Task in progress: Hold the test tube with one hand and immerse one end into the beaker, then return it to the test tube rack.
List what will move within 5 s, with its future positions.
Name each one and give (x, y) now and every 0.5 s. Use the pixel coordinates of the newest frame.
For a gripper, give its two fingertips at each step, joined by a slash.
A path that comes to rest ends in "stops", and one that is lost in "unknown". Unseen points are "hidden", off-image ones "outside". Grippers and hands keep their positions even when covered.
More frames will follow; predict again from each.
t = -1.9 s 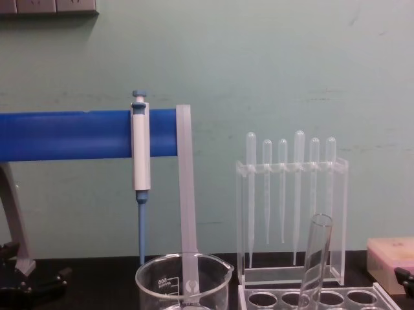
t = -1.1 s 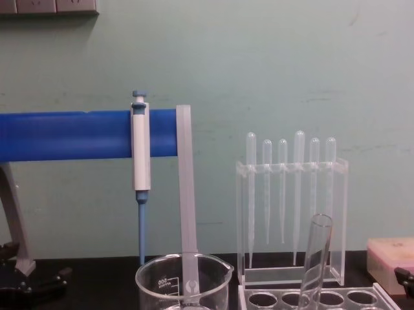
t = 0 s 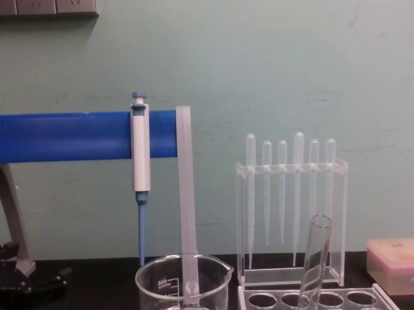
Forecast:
glass test tube: (310, 291) (310, 291) (310, 291) (310, 291) (310, 291) (310, 291) (312, 290) (313, 280) (310, 258) (307, 236) (308, 212)
robot's right gripper: outside (372, 302)/(379, 248) (330, 294)/(339, 245) (311, 282)/(322, 238) (295, 290)/(306, 244) (294, 287)/(305, 245) (297, 275)/(302, 253) (300, 269)/(303, 258) (302, 257)/(305, 246) (292, 212)/(295, 204) (291, 182)/(294, 176)

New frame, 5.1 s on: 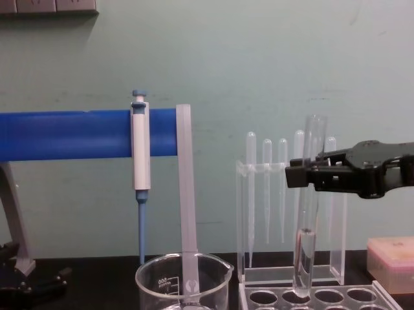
glass test tube: (309, 207) (307, 189) (300, 174) (258, 150) (206, 151) (193, 192) (190, 239) (188, 263) (188, 269) (189, 269) (190, 273)
robot's right gripper: (292, 178)/(295, 171) (289, 160)/(292, 155) (283, 145)/(287, 140) (242, 121)/(246, 117) (188, 123)/(193, 118) (175, 160)/(180, 155) (171, 211)/(175, 204) (168, 242)/(172, 233) (168, 245)/(173, 235) (169, 241)/(174, 232) (170, 246)/(175, 237)

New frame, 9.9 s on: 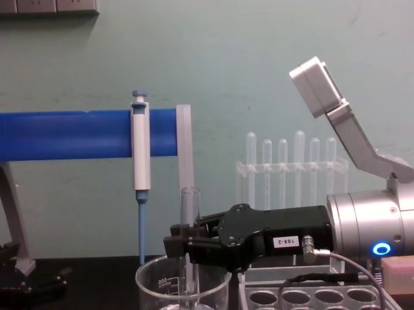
glass test tube: (190, 273) (190, 273) (190, 273) (190, 273) (190, 273) (190, 273) (190, 273) (190, 273) (190, 267) (190, 253) (190, 239)
robot's right gripper: (170, 246)/(175, 237) (170, 246)/(175, 237) (170, 246)/(175, 237) (170, 246)/(175, 237) (170, 246)/(175, 237) (170, 246)/(175, 237) (170, 246)/(175, 237) (170, 246)/(175, 237) (170, 246)/(175, 237) (170, 246)/(175, 237) (170, 230)/(175, 221)

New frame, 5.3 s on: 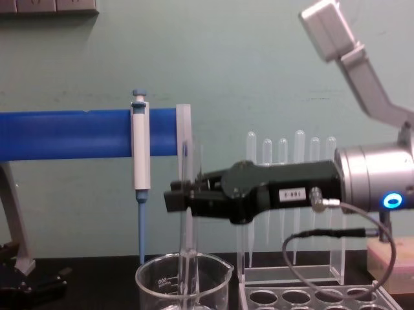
glass test tube: (190, 231) (210, 170) (274, 153) (325, 199) (330, 215) (325, 225) (320, 229) (320, 243) (319, 260) (318, 276) (318, 287)
robot's right gripper: (171, 203)/(176, 195) (185, 138)/(190, 131) (256, 121)/(259, 114) (308, 173)/(311, 165) (311, 188)/(314, 179) (308, 199)/(311, 188) (302, 201)/(306, 191) (305, 215)/(309, 205) (304, 238)/(308, 228) (302, 255)/(306, 244) (305, 268)/(310, 257)

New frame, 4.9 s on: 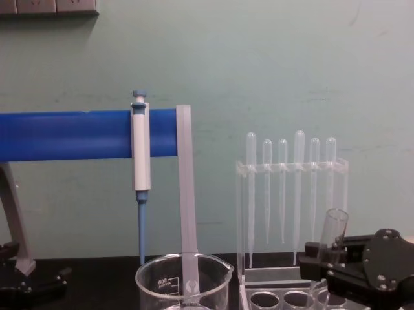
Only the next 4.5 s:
robot's right gripper: (305, 266)/(309, 255) (303, 273)/(309, 255) (294, 268)/(310, 226) (297, 215)/(322, 166) (352, 137)/(394, 104) (370, 192)/outside (347, 233)/(395, 213) stops

